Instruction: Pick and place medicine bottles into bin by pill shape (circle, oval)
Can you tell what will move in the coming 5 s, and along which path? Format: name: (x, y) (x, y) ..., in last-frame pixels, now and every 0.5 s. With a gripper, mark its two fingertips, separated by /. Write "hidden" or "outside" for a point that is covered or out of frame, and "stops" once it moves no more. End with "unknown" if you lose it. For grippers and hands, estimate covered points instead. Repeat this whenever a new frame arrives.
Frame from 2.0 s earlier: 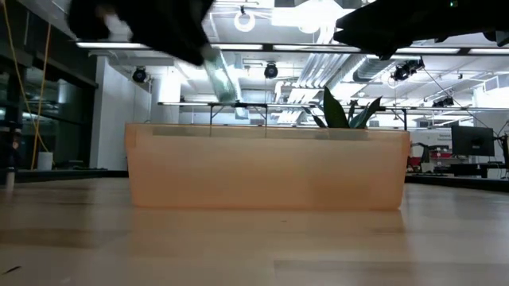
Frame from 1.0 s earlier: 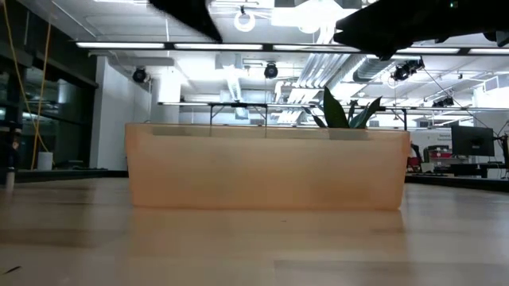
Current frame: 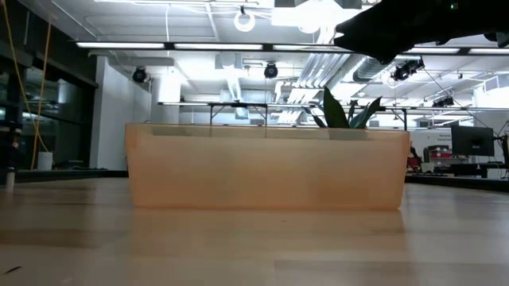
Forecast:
pink translucent bottle: hidden hidden hidden hidden (166, 48) (198, 108) hidden hidden hidden hidden hidden
robot's left gripper: (10, 17)/outside (1, 126)/outside (11, 148)/outside outside (140, 45)/(119, 50) (224, 107)/(213, 113) (234, 111)/(217, 119) (234, 36)/(224, 23) (252, 19)/(246, 8) (239, 21)/(231, 11) (236, 25)/(227, 13)
robot's right gripper: (335, 29)/(334, 42) (336, 32)/(334, 44) (336, 32)/(334, 44) (336, 32)/(334, 44) (335, 28)/(334, 40) outside/(342, 0) outside outside outside outside outside

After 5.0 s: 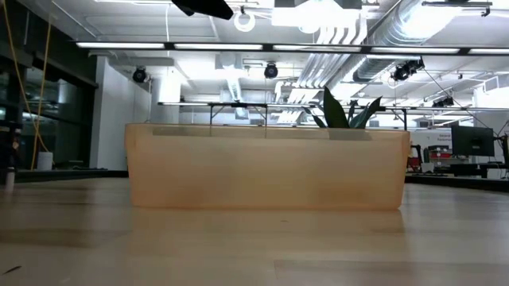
amber translucent bottle: hidden hidden hidden hidden hidden (283, 130) (276, 141) hidden hidden hidden hidden
robot's left gripper: (236, 25)/(227, 13) (230, 32)/(220, 20) (223, 31)/(211, 20) outside outside outside outside outside outside stops
robot's right gripper: outside outside outside outside (349, 51)/(360, 55) (282, 123)/(291, 122) (269, 126)/(280, 128) (292, 88)/(298, 90) outside outside outside

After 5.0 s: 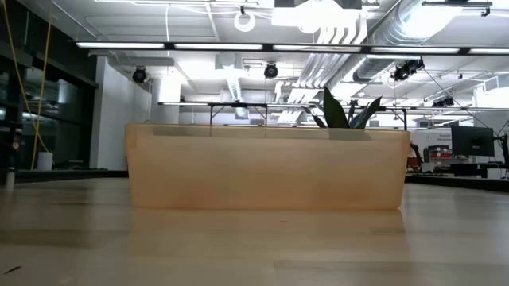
robot's left gripper: outside outside outside outside (188, 12)/outside (188, 24)/(187, 10) (158, 47)/(153, 38) (143, 48)/(142, 47) stops
robot's right gripper: outside outside outside outside (312, 113)/(312, 115) (298, 120)/(297, 127) (279, 8)/(279, 34) (357, 37)/(356, 44) (369, 61)/(368, 61) (395, 70)/(395, 70) (398, 88)/(398, 88)

